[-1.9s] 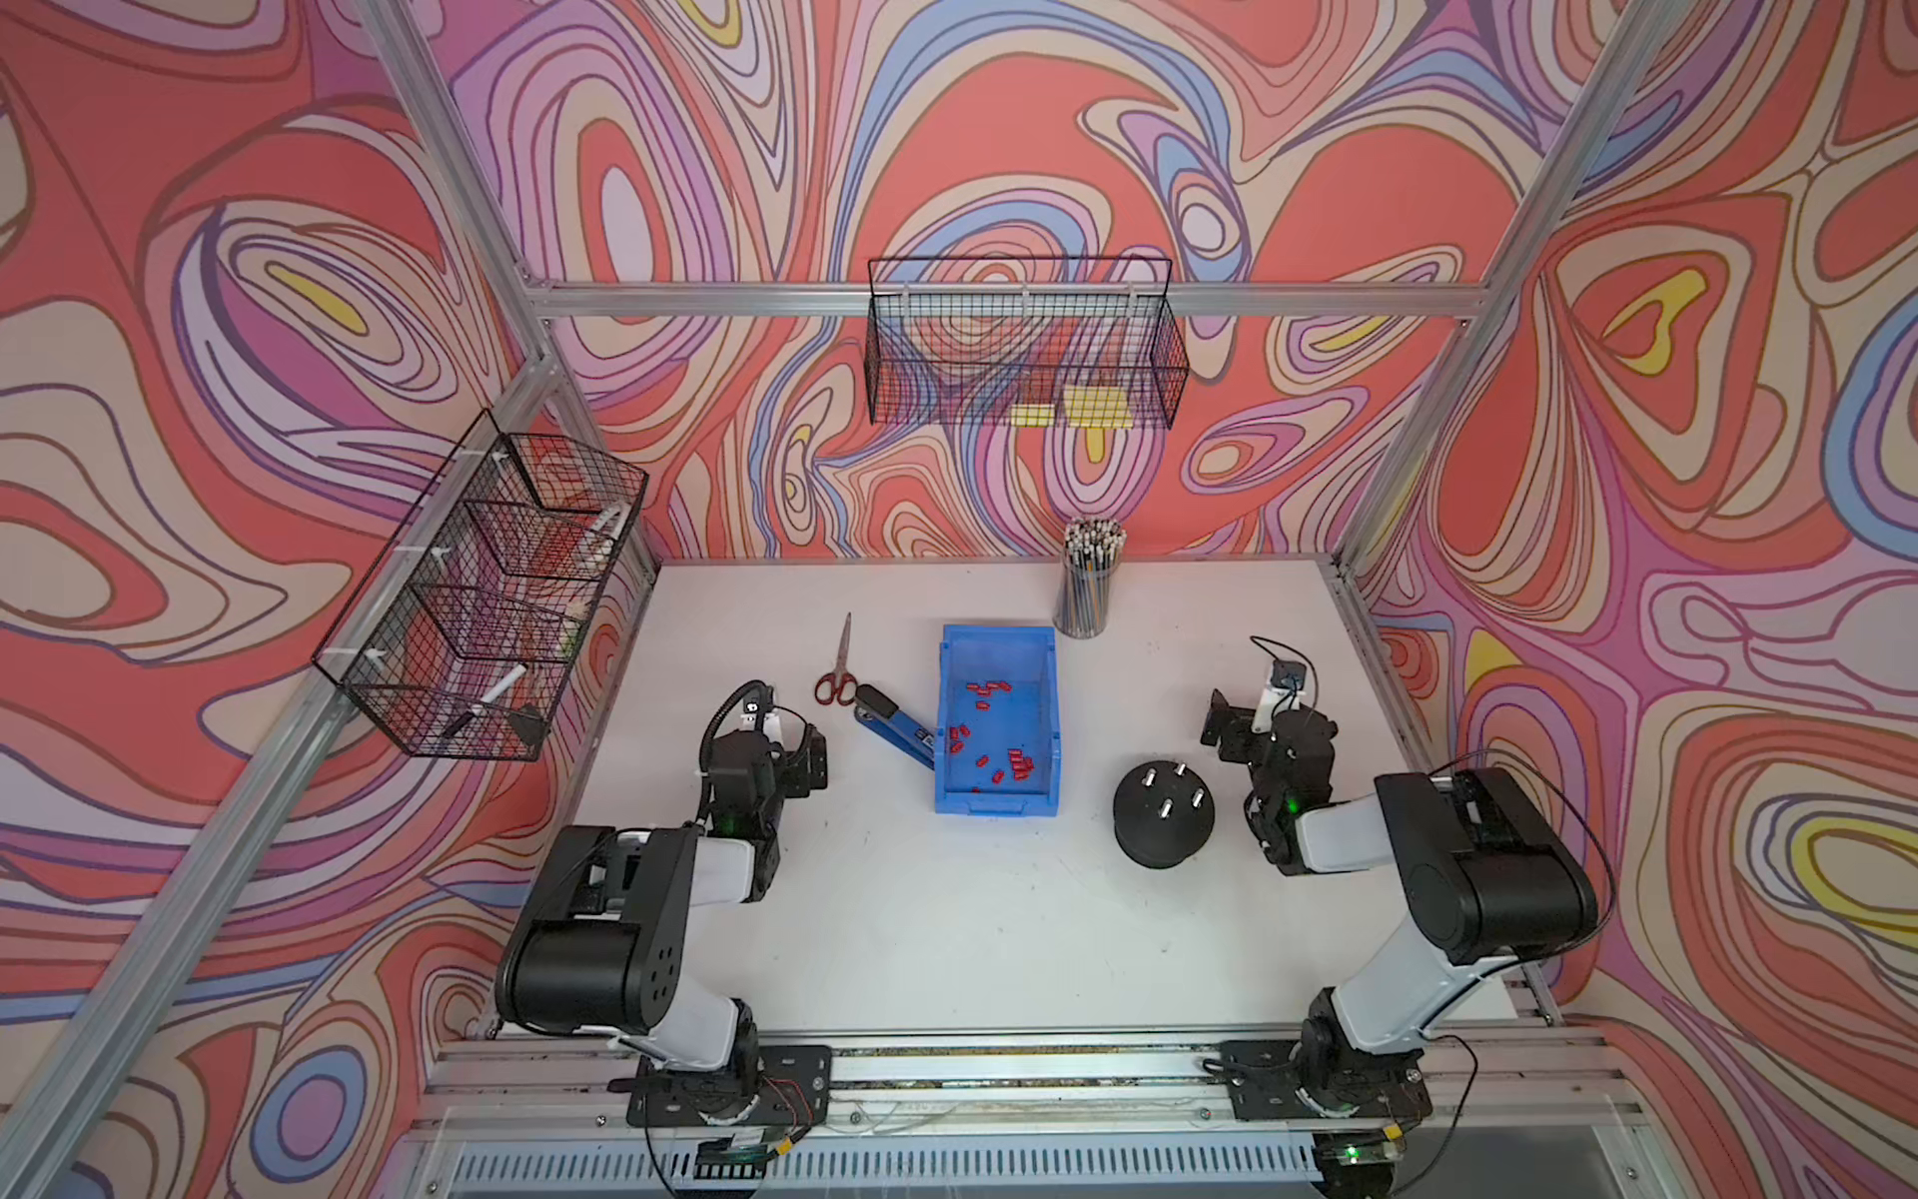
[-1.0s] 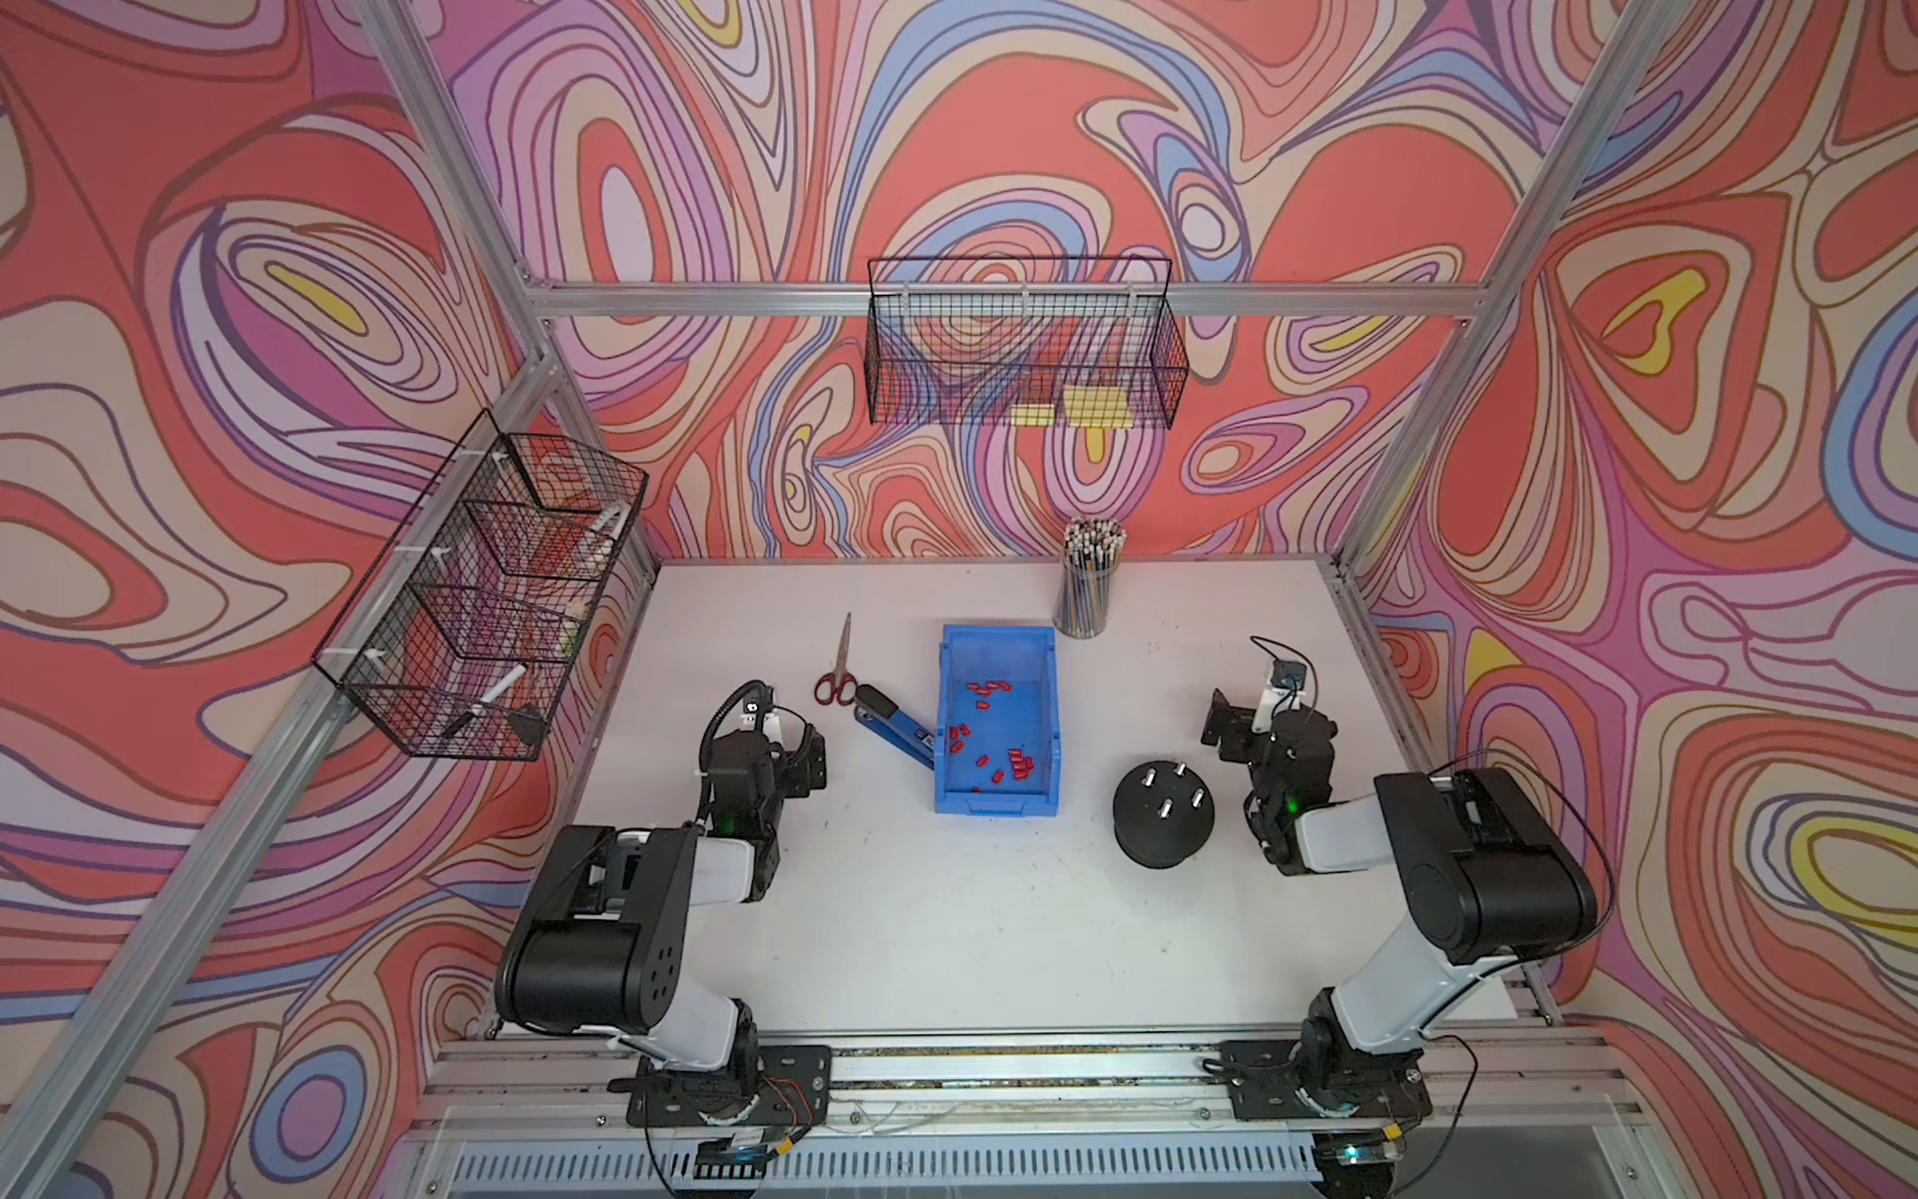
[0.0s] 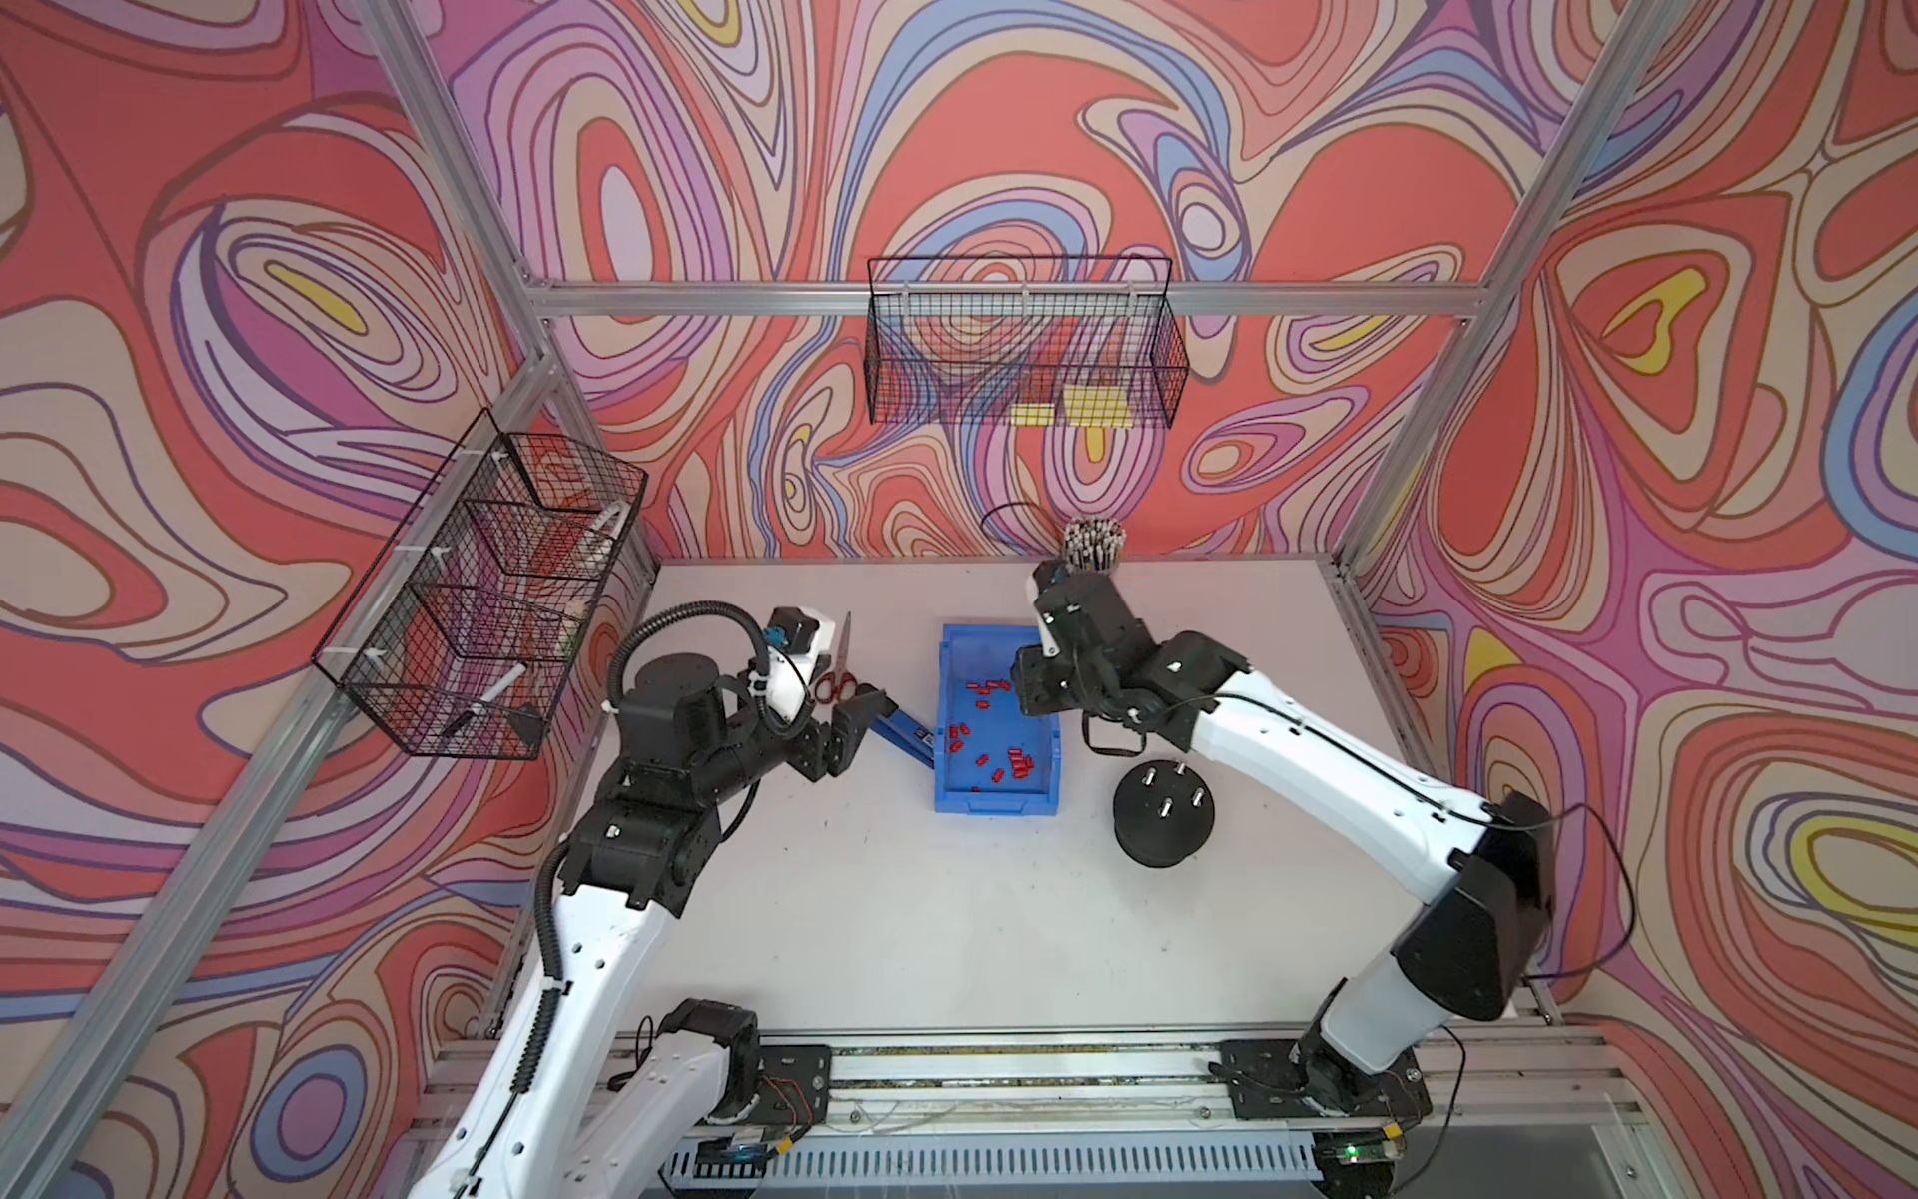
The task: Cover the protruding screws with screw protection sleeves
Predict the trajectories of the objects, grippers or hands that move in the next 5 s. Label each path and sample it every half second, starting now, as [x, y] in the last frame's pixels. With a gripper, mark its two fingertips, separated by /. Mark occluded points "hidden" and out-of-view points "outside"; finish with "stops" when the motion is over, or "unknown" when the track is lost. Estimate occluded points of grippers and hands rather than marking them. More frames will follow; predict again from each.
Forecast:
robot's right gripper: [1016, 671]/[1038, 668] [1011, 714]/[1023, 711] [989, 728]/[1000, 726] [980, 748]/[992, 744] stops

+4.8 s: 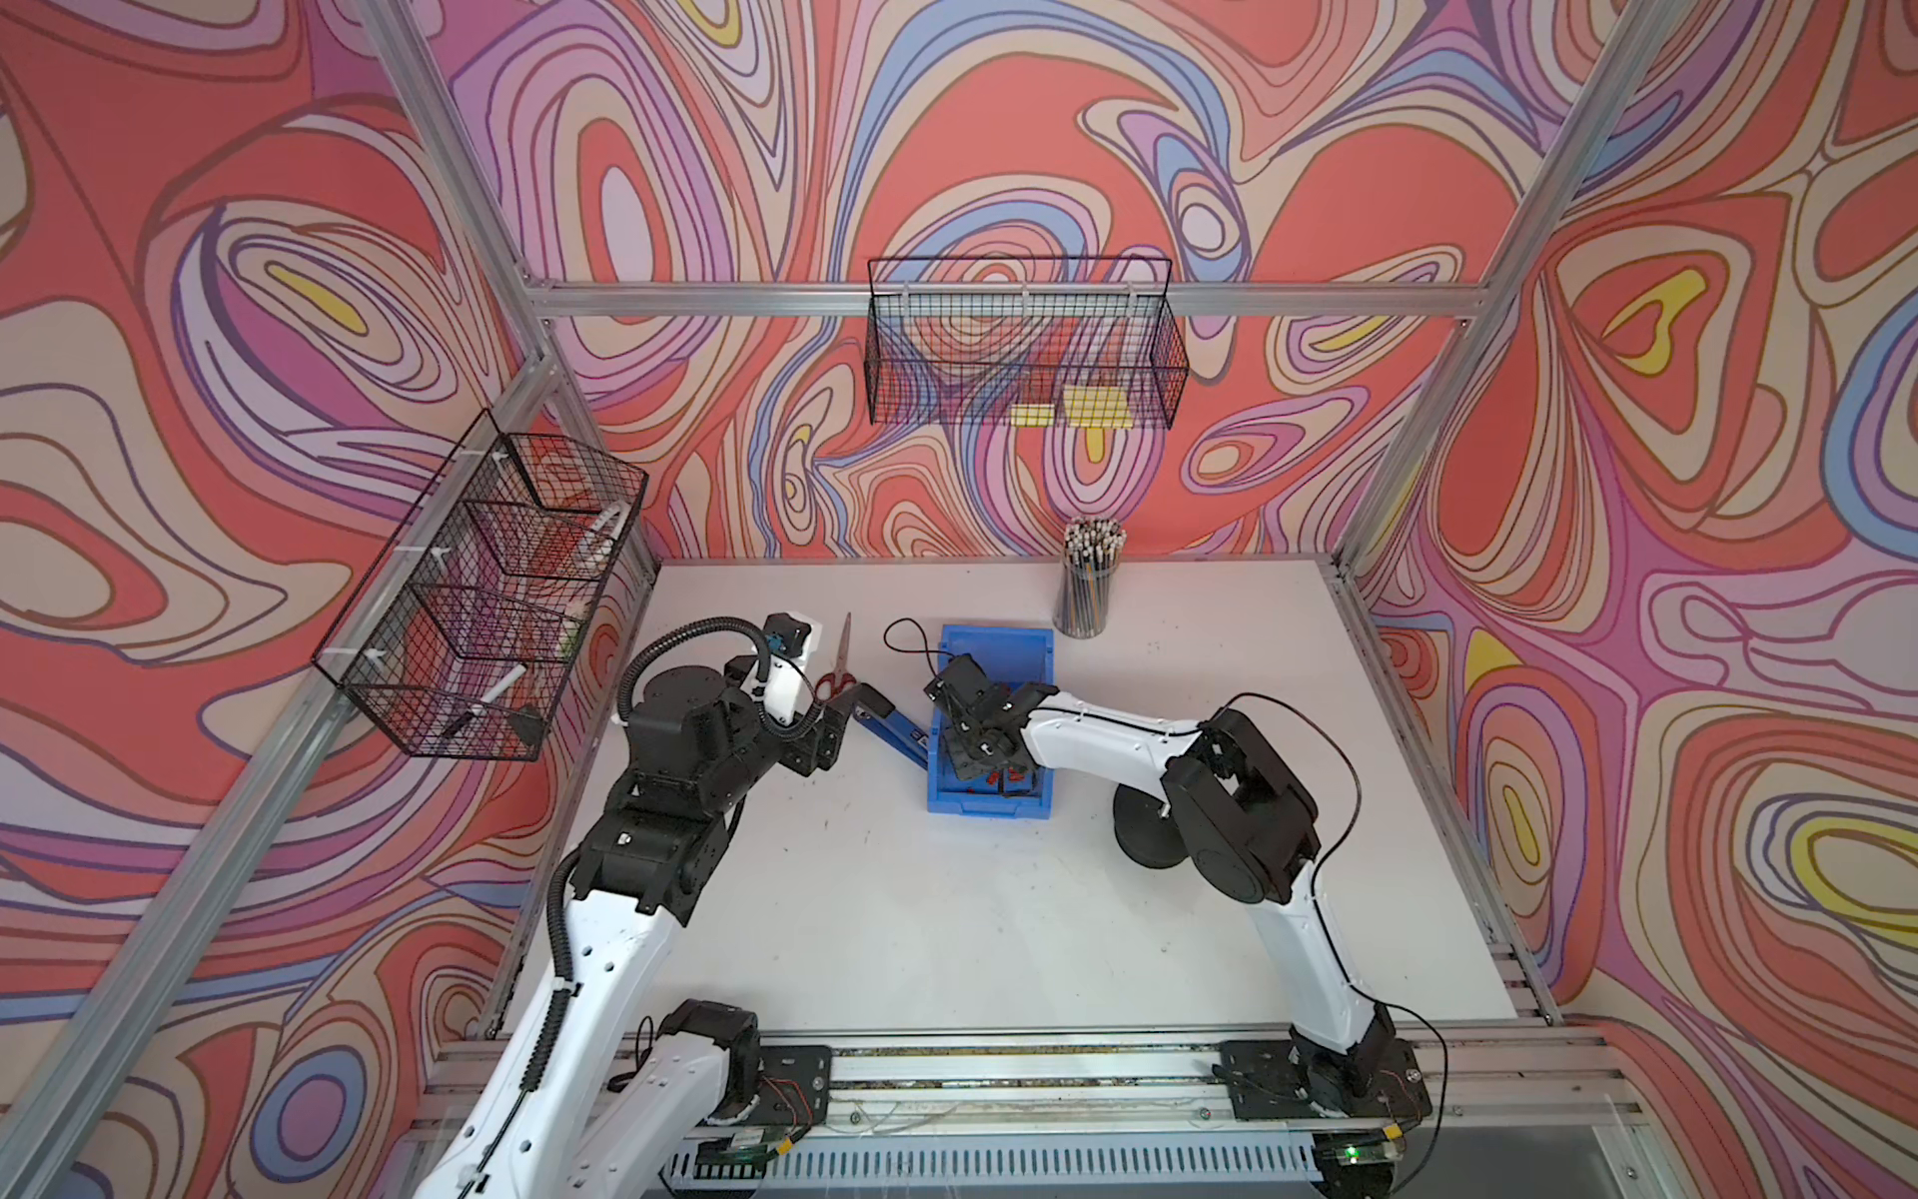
small red screw sleeve: hidden hidden hidden hidden hidden [979, 758] [967, 755] [964, 764] [963, 762] [961, 751] [958, 725]
robot's left gripper: [795, 656]/[858, 689] [795, 656]/[858, 689] [795, 656]/[858, 689] [794, 656]/[857, 689] [812, 657]/[870, 689] [917, 708]/[946, 743] [954, 731]/[959, 756] [959, 740]/[959, 761] stops

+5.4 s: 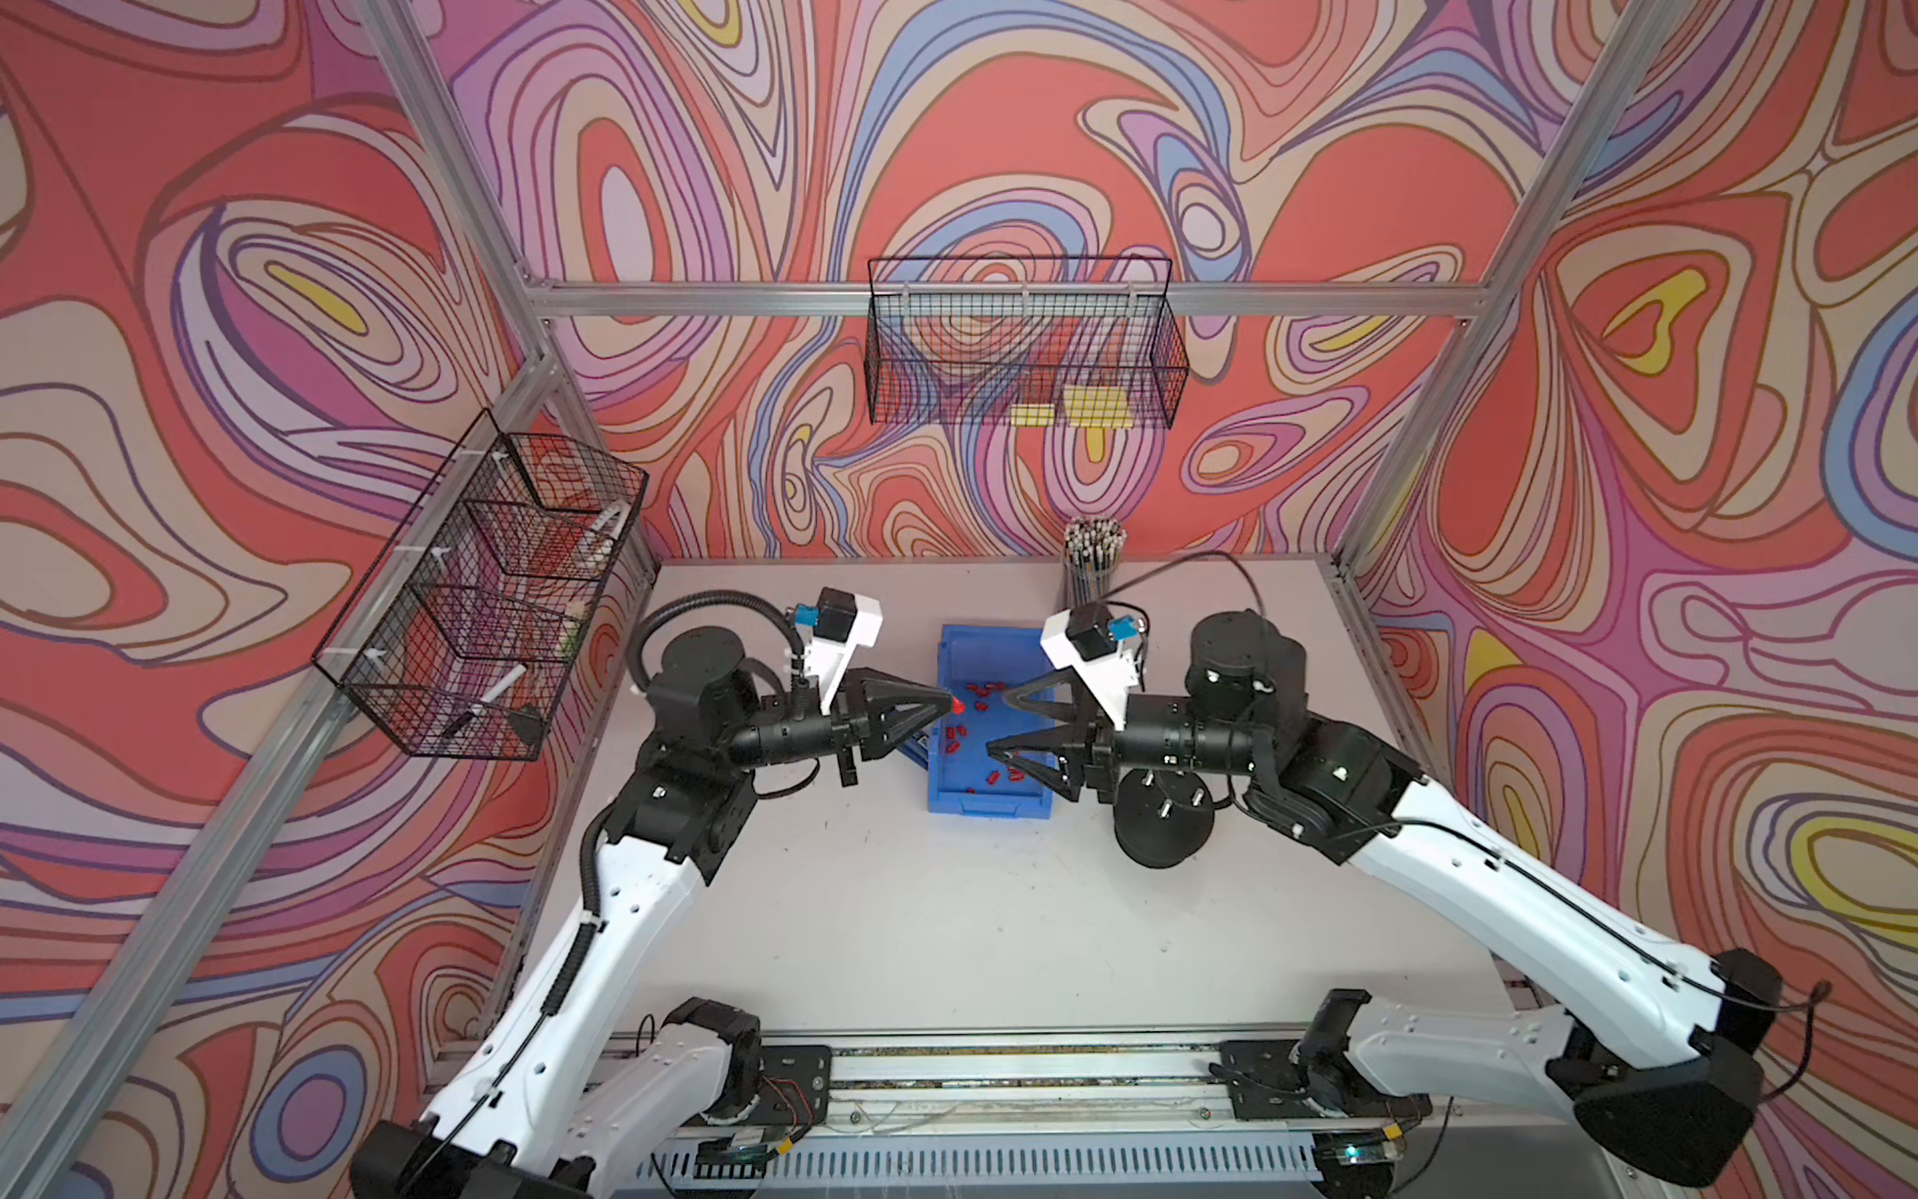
small red screw sleeve: [956, 704] [936, 590] [927, 562] [929, 563] [933, 565] [952, 572] [980, 582] [1043, 654] [1107, 727] [1146, 771] [1148, 772]
robot's left gripper: [950, 700]/[951, 703] [923, 562]/[923, 565] [919, 563]/[919, 566] [929, 566]/[930, 569] [931, 568]/[931, 571] [932, 569]/[932, 572] [893, 555]/[932, 632] [862, 583]/[938, 613] [883, 602]/[954, 635] stops
robot's right gripper: [988, 746]/[1002, 701] [959, 617]/[967, 590] [975, 576]/[978, 551] [956, 577]/[958, 553] [945, 578]/[946, 565] [944, 572]/[944, 572] [991, 581]/[991, 581] [1106, 706]/[1106, 706] [1151, 764]/[1151, 764] stops

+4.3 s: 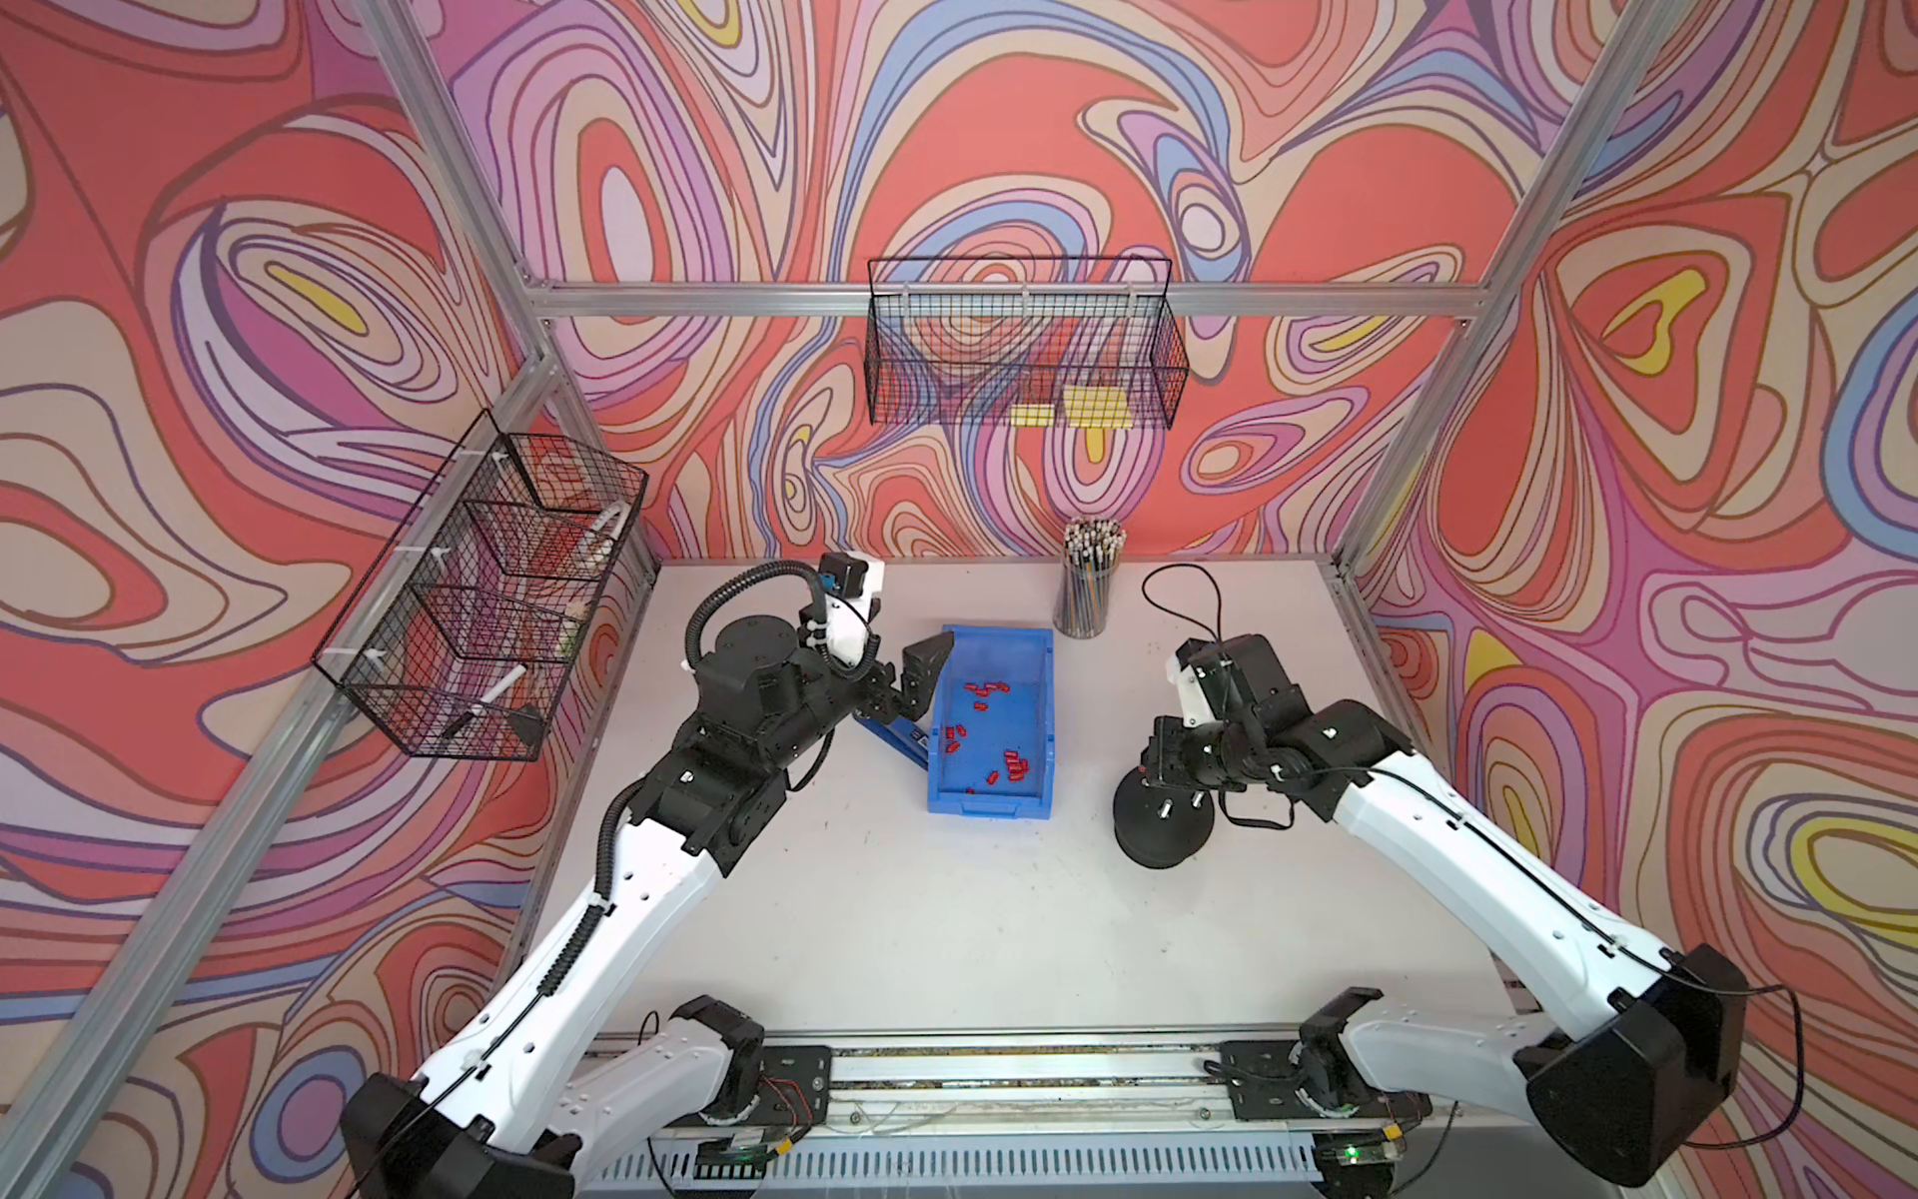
robot's right gripper: [1146, 757]/[1146, 757] [1158, 764]/[1158, 764] [1156, 762]/[1156, 762] [1157, 762]/[1157, 762] [1155, 764]/[1155, 764] [1157, 765]/[1157, 765] [1154, 768]/[1167, 770] [1160, 760]/[1166, 761] [1156, 764]/[1161, 765] [1153, 767]/[1159, 769] [1141, 677]/[1157, 678]

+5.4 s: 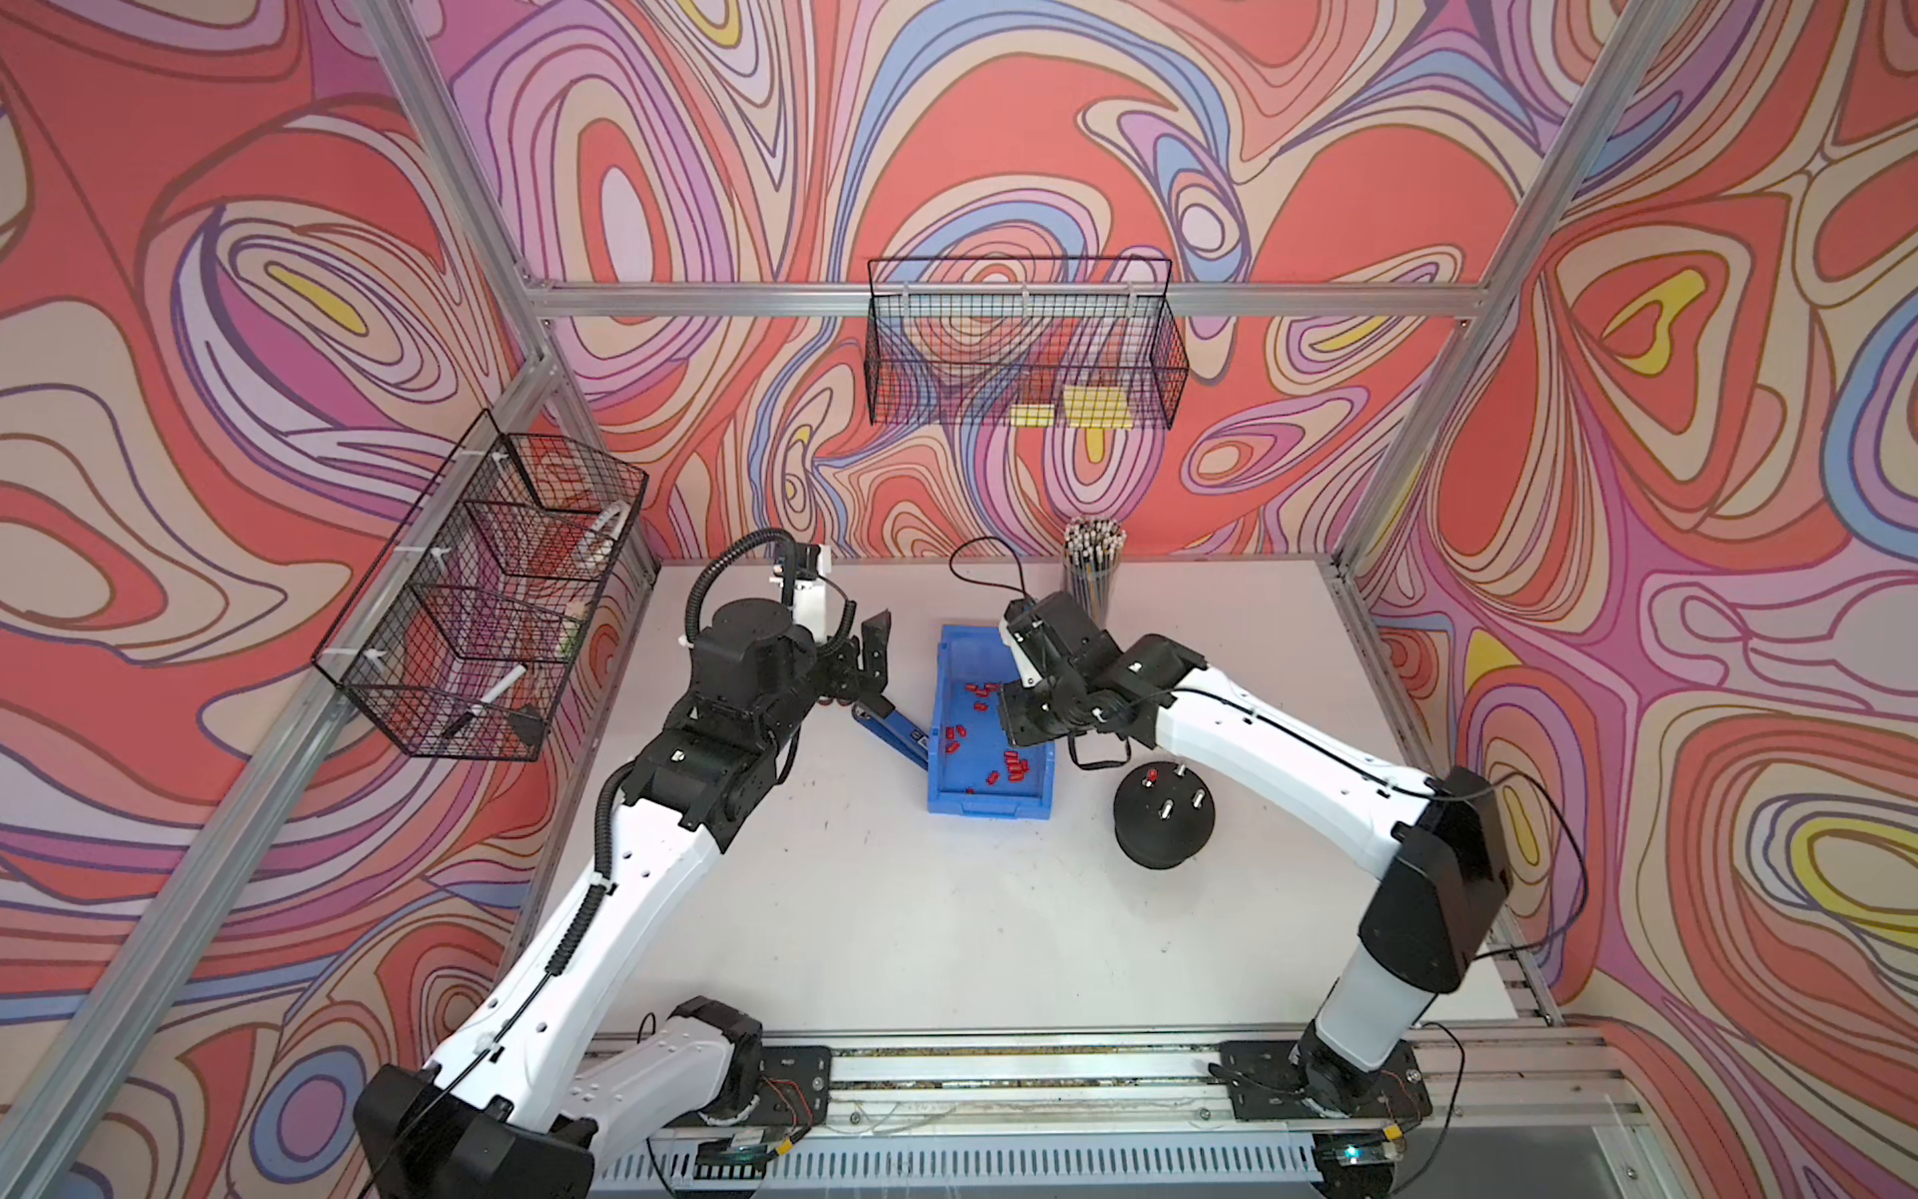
robot's right gripper: [1005, 716]/[1017, 713] [1000, 745]/[1013, 739] [1008, 758]/[1021, 751] [1005, 752]/[1017, 745] [988, 731]/[997, 727] [970, 730]/[980, 728] [957, 739]/[968, 737] stops

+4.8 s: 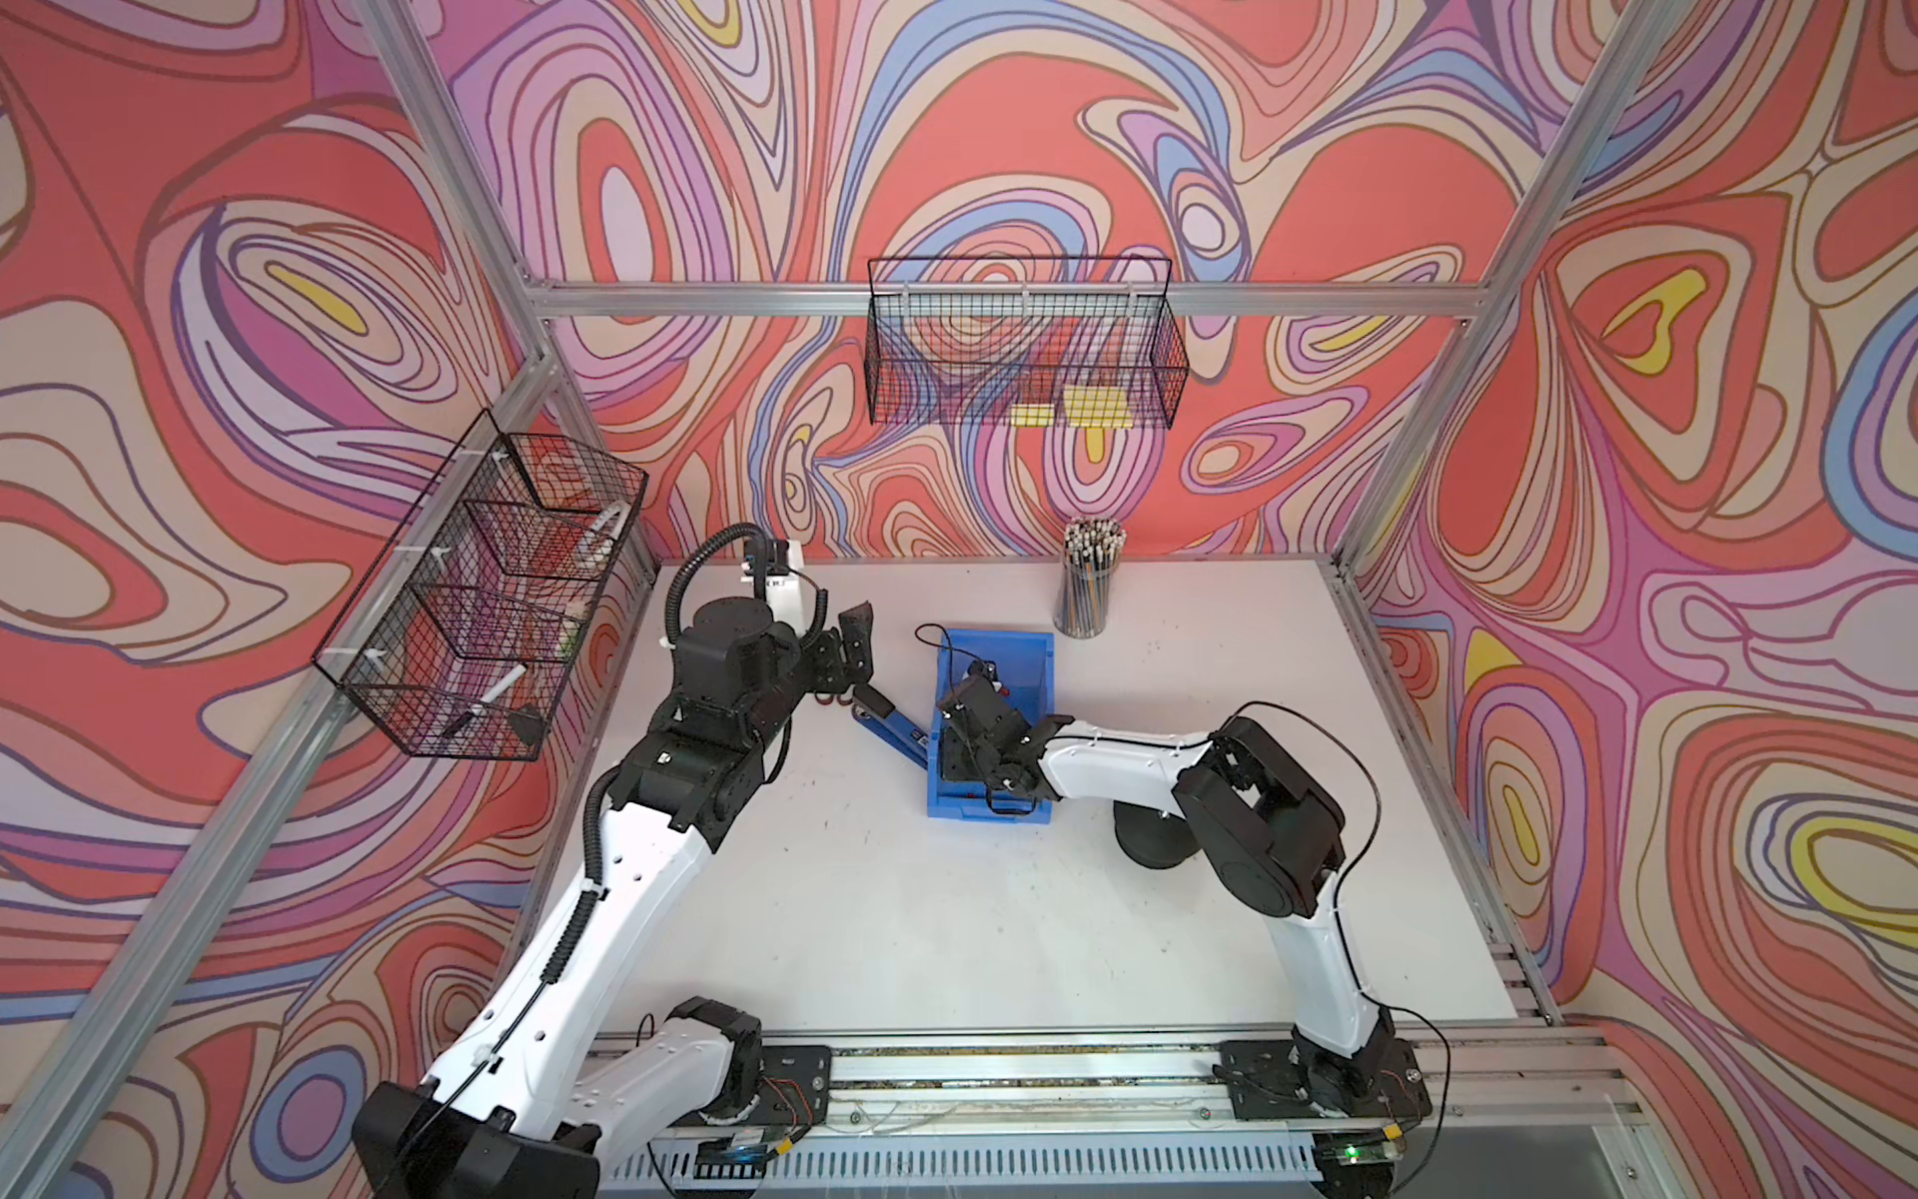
robot's right gripper: [952, 750]/[963, 750] [950, 749]/[963, 749] [948, 751]/[958, 750] [958, 748]/[958, 748] [956, 734]/[961, 733] [950, 754]/[961, 749] [948, 758]/[957, 752] [945, 755]/[953, 746] [944, 754]/[952, 744] [962, 749]/[970, 742] [966, 709]/[977, 705]

